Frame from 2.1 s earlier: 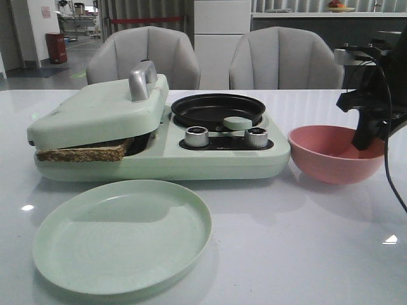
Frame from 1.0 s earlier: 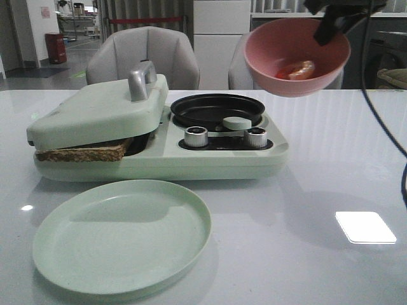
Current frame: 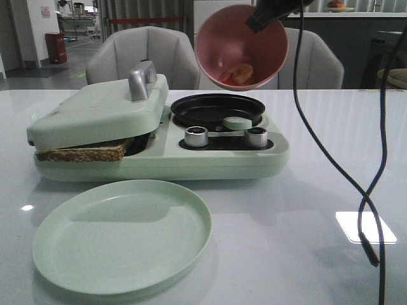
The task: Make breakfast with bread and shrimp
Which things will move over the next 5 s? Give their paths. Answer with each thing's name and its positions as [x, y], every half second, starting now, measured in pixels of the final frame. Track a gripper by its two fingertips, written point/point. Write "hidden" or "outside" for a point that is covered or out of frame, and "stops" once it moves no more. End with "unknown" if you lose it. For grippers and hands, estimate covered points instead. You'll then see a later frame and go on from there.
pink bowl: [241, 48] [249, 43] [247, 32] [235, 27] [232, 21] [232, 20] [234, 25] [234, 27] [234, 16] [234, 0] [260, 6]
shrimp: [239, 72] [246, 67] [244, 56] [235, 49] [234, 44] [236, 43] [240, 48] [240, 51] [232, 77] [222, 116] [221, 116]
shrimp: [235, 76] [241, 71] [239, 60] [232, 54] [233, 49] [236, 49] [241, 55] [242, 57] [226, 80] [204, 116] [209, 119]
robot's right gripper: [259, 21]/[267, 14] [263, 28]/[271, 21] outside outside outside outside outside outside outside outside outside

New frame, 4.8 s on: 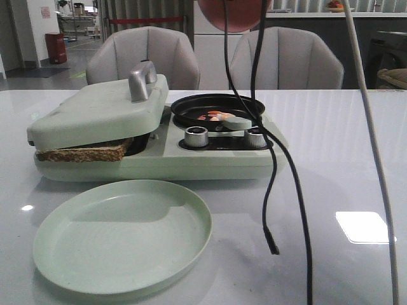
pink bowl: [235, 0] [300, 15] [353, 35] [358, 76] [362, 117] [366, 152] [361, 157] stops
robot's right gripper: outside outside outside outside [404, 120]/outside [403, 149]/outside [393, 154]/outside [391, 89]/outside outside outside outside

